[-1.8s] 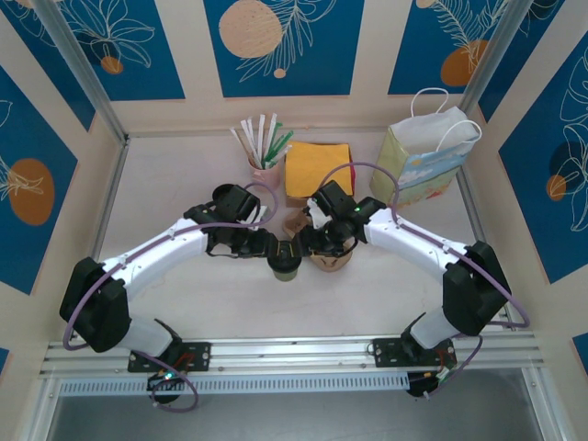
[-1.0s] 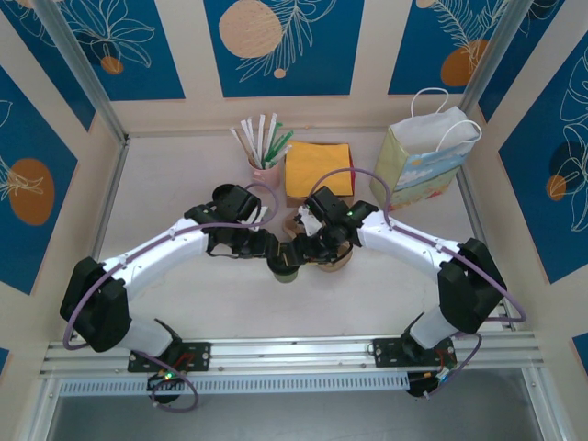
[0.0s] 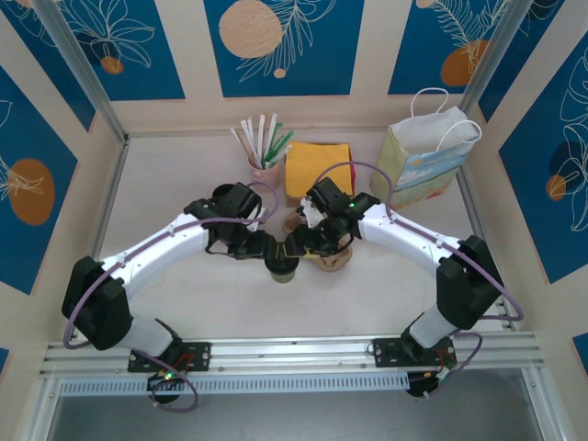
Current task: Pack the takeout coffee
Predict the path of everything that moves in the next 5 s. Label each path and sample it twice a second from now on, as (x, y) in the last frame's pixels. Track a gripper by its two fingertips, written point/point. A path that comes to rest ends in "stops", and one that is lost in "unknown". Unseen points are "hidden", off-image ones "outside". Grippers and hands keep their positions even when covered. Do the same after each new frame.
robot's left gripper: (259, 256)/(273, 256) (263, 247)/(276, 247) (266, 248)/(277, 248) (267, 249)/(277, 249) (267, 249)/(277, 249) (266, 246)/(277, 246) (263, 227)/(284, 227) (256, 212)/(289, 214) (241, 208)/(274, 213) (233, 210)/(266, 216) (237, 209)/(269, 215)
robot's right gripper: (289, 255)/(305, 255) (287, 254)/(304, 254) (286, 264)/(304, 264) (286, 265)/(301, 266) (286, 266)/(300, 266) (286, 261)/(303, 261) (294, 242)/(313, 243) (311, 220)/(336, 220) (346, 165)/(374, 172) (408, 149)/(432, 165) (422, 149)/(444, 165)

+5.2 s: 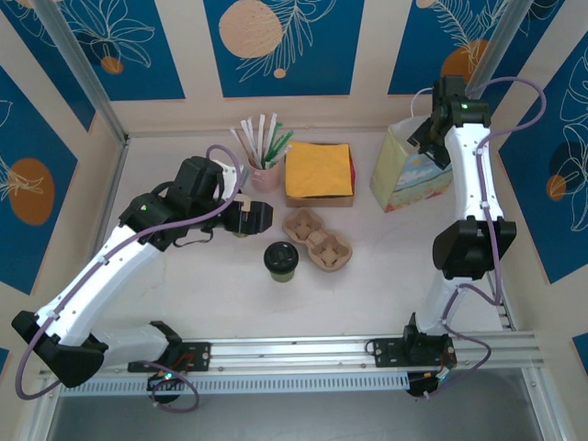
paper bag with white handles: (423, 158) (418, 160) (402, 175) (391, 195) (389, 206) (387, 213) (381, 213) (375, 213) (370, 213) (367, 213) (364, 213)
robot's left gripper: (236, 209)/(269, 215) (236, 211)/(269, 217) (239, 212)/(271, 218) (245, 212)/(276, 219) (248, 213)/(278, 219) stops
robot's right gripper: (421, 147)/(439, 161) (424, 158)/(428, 161) (428, 175)/(428, 175) (419, 198)/(419, 198) (415, 214)/(418, 215) (415, 200)/(432, 206) (413, 191)/(418, 192) (402, 190)/(402, 191) (385, 192)/(386, 192) (387, 189)/(387, 189) (387, 186)/(389, 186)

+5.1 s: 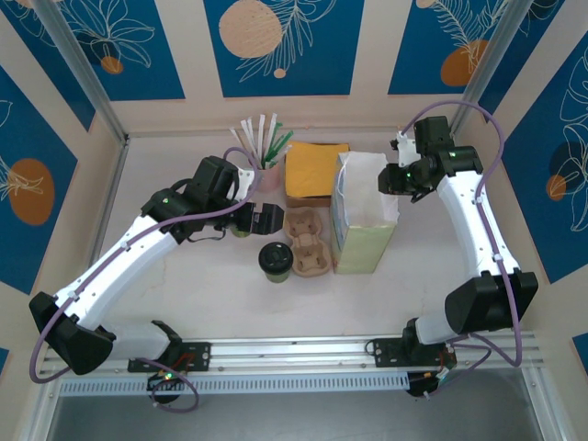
robot's left gripper: (249, 215)/(280, 219) (246, 213)/(278, 218) (218, 208)/(253, 208) (206, 214)/(242, 214) (205, 221)/(240, 221) (215, 224)/(249, 224) (217, 225)/(250, 225) stops
robot's right gripper: (384, 186)/(393, 186) (390, 183)/(411, 184) (335, 177)/(357, 174) (287, 199)/(303, 196) (297, 229)/(311, 228) (302, 235)/(316, 235) (302, 240)/(315, 239) (300, 242)/(314, 240) (301, 242)/(316, 240) (302, 241)/(316, 240) (308, 242)/(322, 240)

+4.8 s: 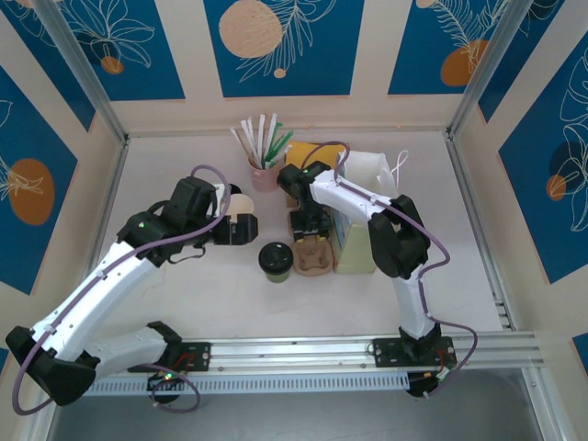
robot's left gripper: (219, 226)/(252, 226) (220, 226)/(254, 226) (220, 226)/(254, 226) (220, 226)/(254, 226) (222, 226)/(255, 226) (239, 227)/(270, 225) (267, 221)/(281, 215) (281, 223)/(289, 218) (287, 221)/(294, 216) (284, 225)/(291, 220) (286, 226)/(293, 222)

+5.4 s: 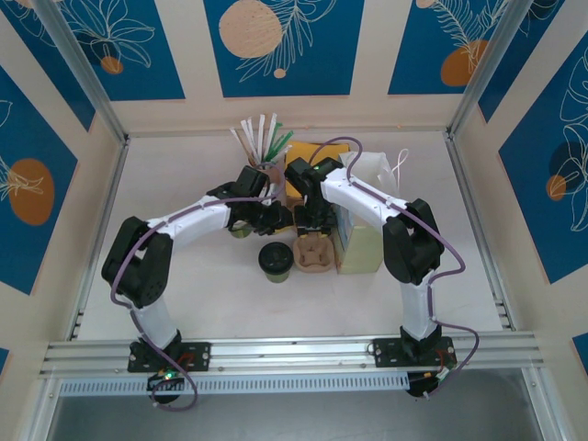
brown pulp cup carrier: (311, 236) (311, 236) (311, 236) (312, 236) (312, 235) (311, 234) (311, 233) (310, 232) (309, 230) (309, 224) (308, 210)
robot's left gripper: (288, 228)/(293, 226) (292, 225)/(296, 223) (291, 226)/(296, 224) (292, 225)/(297, 223) (292, 227)/(298, 224) (293, 225)/(297, 223) (292, 227)/(298, 222) (283, 215)/(291, 209) (268, 206)/(280, 197) (242, 200)/(265, 184) (235, 205)/(259, 190)
robot's right gripper: (308, 236)/(319, 235) (308, 236)/(319, 235) (308, 236)/(319, 236) (308, 235)/(319, 235) (310, 235)/(321, 235) (308, 234)/(319, 234) (308, 234)/(319, 233) (305, 233)/(317, 233) (305, 231)/(317, 231) (305, 225)/(316, 224) (303, 212)/(315, 212)

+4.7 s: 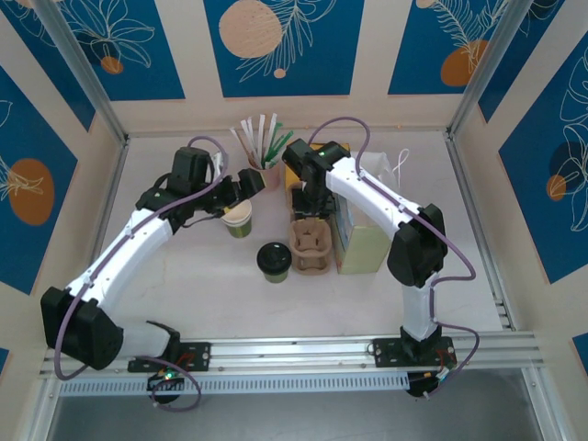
brown pulp cup carrier: (309, 220) (306, 201) (300, 177) (312, 152) (336, 155) (359, 158) (373, 164) (373, 176) (371, 185) (368, 193) (371, 196)
robot's left gripper: (239, 201)/(262, 185) (233, 207)/(258, 193) (233, 208)/(257, 193) (233, 208)/(257, 194) (234, 208)/(258, 193) (235, 210)/(259, 194) (236, 211)/(259, 195) (236, 211)/(260, 196) (238, 212)/(262, 198) stops
robot's right gripper: (304, 219)/(316, 219) (297, 203)/(310, 202) (295, 177)/(308, 177) (310, 153)/(324, 153) (350, 135)/(364, 135) (372, 151)/(386, 151) (370, 168)/(382, 169) (369, 179)/(381, 179) (368, 185)/(380, 185) (364, 192)/(376, 193) (367, 196)/(379, 197)

